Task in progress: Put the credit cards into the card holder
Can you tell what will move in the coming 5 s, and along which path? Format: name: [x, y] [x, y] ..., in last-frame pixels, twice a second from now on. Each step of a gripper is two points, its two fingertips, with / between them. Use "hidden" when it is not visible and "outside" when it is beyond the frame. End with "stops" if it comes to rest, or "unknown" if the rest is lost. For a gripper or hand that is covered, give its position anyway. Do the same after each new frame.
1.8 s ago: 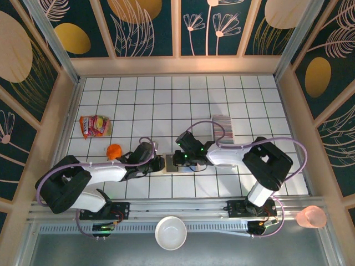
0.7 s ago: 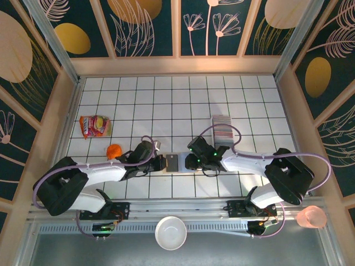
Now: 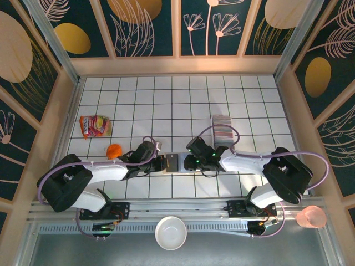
robot's left gripper: [167, 163]/[167, 163] [167, 163]/[167, 163] [167, 163]/[167, 163] [166, 163]/[166, 163] [166, 163]/[166, 163] [165, 164]/[165, 164] [164, 165]/[164, 165] [163, 164]/[163, 164] [160, 159]/[161, 159] [156, 157]/[161, 156] [156, 161]/[161, 161]
robot's right gripper: [187, 165]/[193, 166] [185, 164]/[192, 164] [181, 164]/[189, 164] [176, 163]/[183, 164] [173, 162]/[180, 163] [167, 160]/[173, 161] [163, 159]/[168, 160] [158, 150]/[164, 151] [181, 140]/[189, 138] [211, 159]/[215, 144] [227, 160]/[225, 145]

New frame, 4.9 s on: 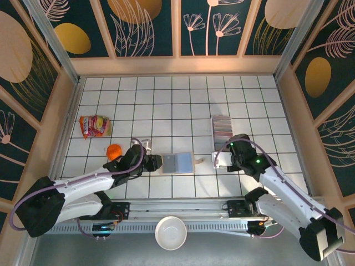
robot's right gripper: [228, 162]/[228, 147] [223, 155]/[222, 141] [223, 155]/[222, 142] [224, 153]/[222, 143] [225, 151]/[224, 145] [225, 150]/[225, 145] [226, 149]/[225, 146] [227, 148]/[227, 147] [226, 145]/[226, 145] [209, 131]/[209, 131] [207, 143]/[207, 143]

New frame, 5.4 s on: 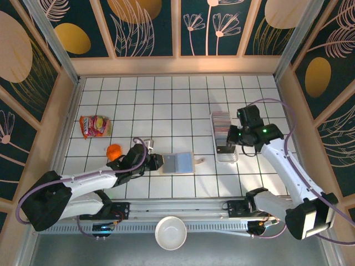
black credit card: [231, 136] [225, 144] [220, 142] [228, 154] [229, 153] hidden hidden hidden [255, 156] stops
robot's right gripper: [232, 136]/[232, 137] [228, 145]/[228, 145] [220, 144]/[220, 144] [231, 153]/[231, 153] [227, 150]/[227, 150] [225, 151]/[225, 151] [225, 151]/[225, 144] [225, 147]/[225, 135] [225, 146]/[225, 134] [227, 147]/[228, 132] [226, 152]/[225, 133]

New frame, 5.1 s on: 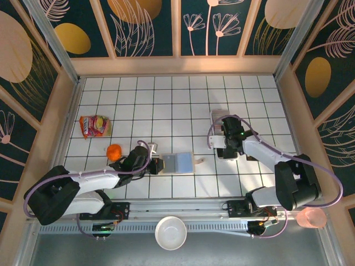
black credit card: [255, 156] [255, 156] [255, 156] [255, 156] [255, 156] [255, 156] [252, 156] [243, 163] [228, 176] [212, 184] [214, 182]
robot's left gripper: [163, 163]/[164, 163] [163, 164]/[163, 164] [163, 164]/[163, 164] [164, 163]/[164, 163] [164, 161]/[164, 161] [163, 160]/[163, 160] [163, 161]/[163, 161] [163, 161]/[163, 161] [163, 160]/[164, 160] [164, 163]/[165, 163] [182, 168]/[184, 169]
robot's right gripper: [226, 152]/[225, 132] [227, 145]/[225, 129] [227, 140]/[226, 127] [241, 132]/[243, 118] [265, 115]/[266, 115] [258, 149]/[258, 149] [254, 153]/[255, 153] [243, 164]/[243, 164] [230, 175]/[230, 175] [212, 188]/[212, 188] [214, 172]/[214, 172]

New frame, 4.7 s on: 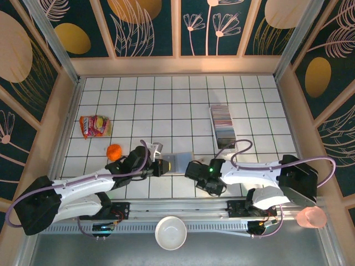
black credit card: [206, 186] [219, 178] [219, 178] [210, 186] [207, 190] stops
robot's left gripper: [169, 165]/[170, 165] [187, 173]/[190, 174] [193, 180]/[199, 182] [192, 180]/[198, 181] [189, 176]/[194, 177] [188, 180]/[194, 180] [192, 194]/[198, 192] [198, 196]/[202, 194] [196, 201]/[201, 198] [197, 201]/[202, 197] [200, 199]/[204, 195]
robot's right gripper: [209, 187]/[209, 187] [224, 171]/[224, 171] [223, 171]/[223, 171] [213, 177]/[213, 177] [209, 182]/[210, 182] [211, 180]/[211, 180] [215, 182]/[215, 182] stops

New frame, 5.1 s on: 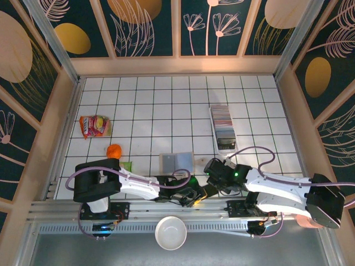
black credit card: [209, 191] [207, 191] [207, 192] [207, 192] [206, 192] [206, 192] [206, 192] [204, 189] [202, 185] [200, 180] hidden
robot's left gripper: [200, 199]/[204, 195] [197, 196]/[202, 193] [197, 196]/[201, 193] [196, 197]/[202, 194] [196, 197]/[203, 193] [196, 198]/[202, 195] [197, 198]/[203, 195] [199, 194]/[204, 191] [202, 192]/[204, 191] [199, 186]/[199, 186] [186, 158]/[186, 158]
robot's right gripper: [214, 182]/[215, 182] [214, 182]/[214, 182] [214, 182]/[214, 182] [214, 183]/[214, 183] [213, 183]/[214, 183] [213, 184]/[213, 184] [213, 184]/[213, 184] [213, 184]/[213, 184] [213, 184]/[213, 184] [214, 172]/[215, 173] [216, 143]/[218, 141]

